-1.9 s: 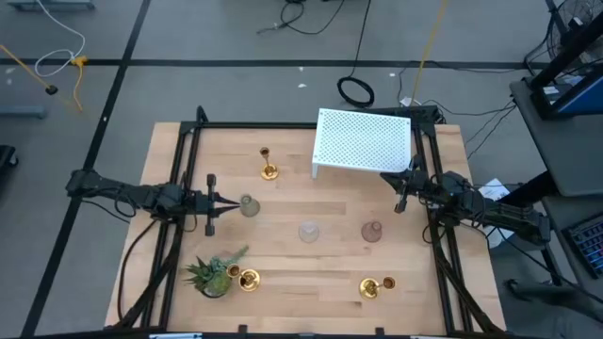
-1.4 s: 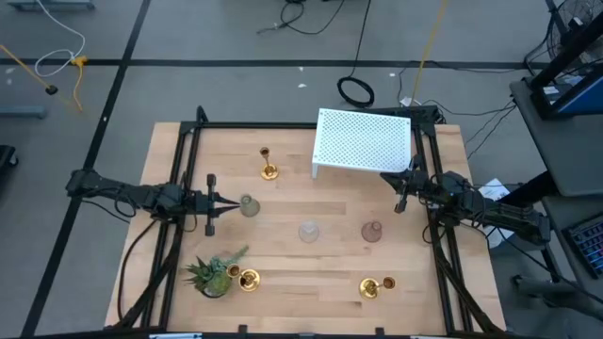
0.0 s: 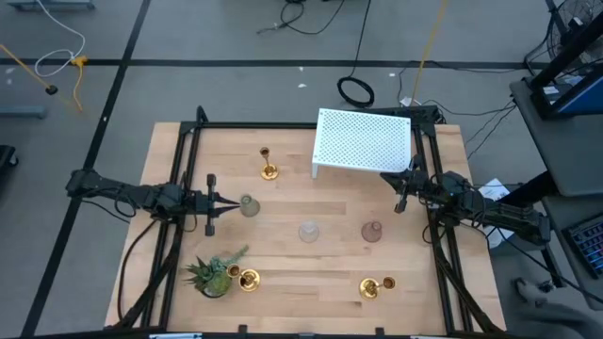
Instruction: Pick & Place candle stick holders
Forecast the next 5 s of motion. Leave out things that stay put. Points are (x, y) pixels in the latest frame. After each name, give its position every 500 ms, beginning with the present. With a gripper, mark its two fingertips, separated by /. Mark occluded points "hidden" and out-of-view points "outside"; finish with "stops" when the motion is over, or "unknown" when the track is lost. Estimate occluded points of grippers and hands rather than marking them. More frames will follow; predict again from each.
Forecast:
robot's left gripper: (241, 206)/(240, 207) (240, 206)/(240, 207) (240, 206)/(240, 207) (240, 206)/(240, 207) (241, 206)/(240, 207) (241, 206)/(240, 207) (241, 206)/(240, 207) (241, 206)/(240, 207) (240, 204)/(240, 205) (237, 198)/(237, 199) (236, 169)/(239, 176)

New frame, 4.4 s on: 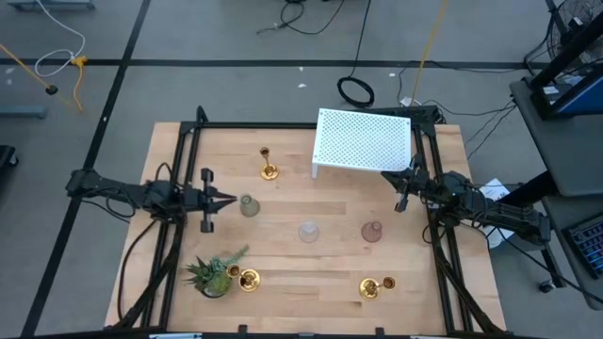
gold candlestick holder: (268, 165) (268, 165) (268, 165) (268, 165) (268, 165) (268, 165) (273, 166) (283, 162) (292, 158) stops
robot's left gripper: (237, 199)/(237, 200) (236, 175)/(237, 180) (250, 155)/(255, 165) (261, 152)/(267, 160) (265, 149)/(272, 160) (274, 146)/(279, 154) (281, 151)/(283, 155) (299, 142)/(301, 146) (306, 138)/(308, 142) stops
robot's right gripper: (379, 176)/(379, 176) (381, 174)/(382, 171) (379, 168)/(384, 158) (373, 171)/(378, 161) (374, 170)/(379, 160) (374, 170)/(378, 160) (374, 170)/(378, 160) (365, 173)/(367, 162) (327, 164)/(329, 153) (300, 160)/(303, 149) (287, 160)/(289, 151)

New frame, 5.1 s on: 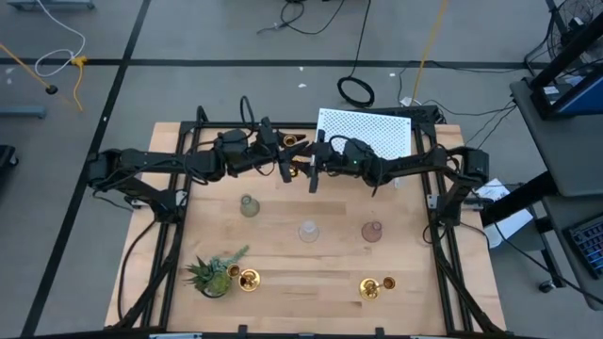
gold candlestick holder: (292, 156) (299, 153) (323, 142) (382, 120) (396, 114) stops
robot's left gripper: (306, 136)/(308, 141) (305, 139)/(308, 145) (305, 141)/(308, 149) (304, 142)/(308, 150) (304, 142)/(308, 150) (304, 144)/(307, 152) (303, 145)/(306, 154) stops
robot's right gripper: (288, 159)/(289, 152) (291, 155)/(291, 155) (323, 135)/(323, 135) (382, 117)/(382, 116) (395, 111)/(395, 111) (394, 113)/(396, 113) (397, 118)/(404, 115) (385, 150)/(390, 143) (403, 226)/(395, 219) (405, 252)/(395, 245) (399, 272)/(389, 265)

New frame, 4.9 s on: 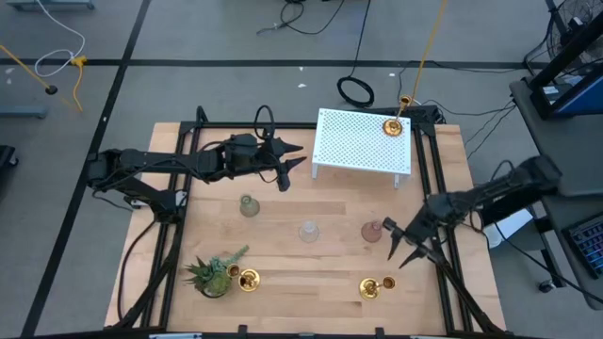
gold candlestick holder: (376, 286) (376, 286) (376, 286) (370, 278) (359, 257) (357, 178) (359, 122) (364, 113) (368, 111) stops
robot's left gripper: (304, 148)/(306, 157) (304, 148)/(306, 157) (303, 149)/(306, 157) (303, 149)/(306, 157) (305, 153)/(307, 161) (306, 159)/(308, 168) (306, 159)/(309, 168) (306, 159)/(308, 168) (305, 162)/(307, 171) (272, 169)/(273, 178) (245, 201)/(245, 210)
robot's right gripper: (400, 269)/(390, 261) (387, 282)/(377, 275) (381, 289)/(373, 284) (379, 287)/(378, 286) (362, 251)/(361, 250) (345, 158)/(345, 157) (363, 114)/(363, 113) (367, 105)/(367, 105) (367, 105)/(371, 103) (365, 112)/(373, 108) (361, 130)/(369, 124)

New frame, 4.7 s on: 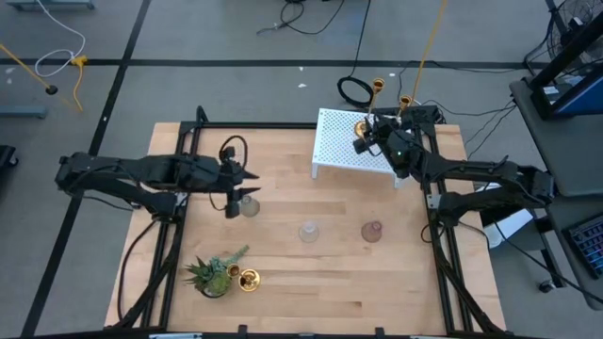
gold candlestick holder: (244, 277) (244, 277) (245, 278) (245, 278) (264, 259) (295, 228) (325, 149) (332, 122) (335, 112) stops
robot's left gripper: (259, 179)/(260, 188) (238, 228)/(236, 236) (245, 265)/(240, 273) (246, 278)/(242, 283) (255, 274)/(255, 275) (291, 224)/(290, 225) (329, 137)/(329, 138) (337, 113)/(337, 113) (332, 103)/(332, 104) stops
robot's right gripper: (365, 118)/(374, 113) (357, 138)/(365, 132) (352, 150)/(359, 143) (352, 148)/(359, 141) (352, 148)/(359, 142) (352, 148)/(359, 141) (352, 153)/(359, 147) (356, 167)/(362, 161) (356, 169)/(362, 163) (356, 169)/(362, 163) (347, 184)/(351, 177)

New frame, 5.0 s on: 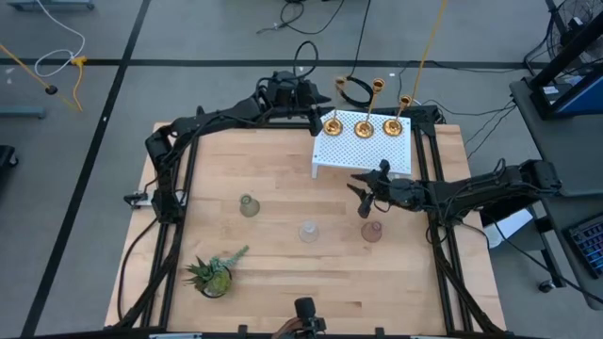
pink glass vase: (372, 231) (372, 231) (372, 231) (372, 231) (372, 231) (372, 231) (372, 231) (372, 230) (373, 230) (373, 227) (370, 215)
robot's left gripper: (330, 101)/(333, 108) (332, 118)/(335, 123) (332, 122)/(334, 127) (328, 121)/(330, 126) (305, 127)/(306, 134) (290, 159)/(290, 167) (288, 181)/(288, 189) stops
robot's right gripper: (347, 184)/(351, 177) (344, 192)/(347, 184) (344, 192)/(347, 184) (344, 192)/(347, 184) (344, 202)/(345, 193) (364, 231)/(361, 218) (369, 237)/(366, 224) (370, 234)/(367, 221) (371, 233)/(368, 216) (372, 233)/(370, 217) (374, 231)/(373, 222)

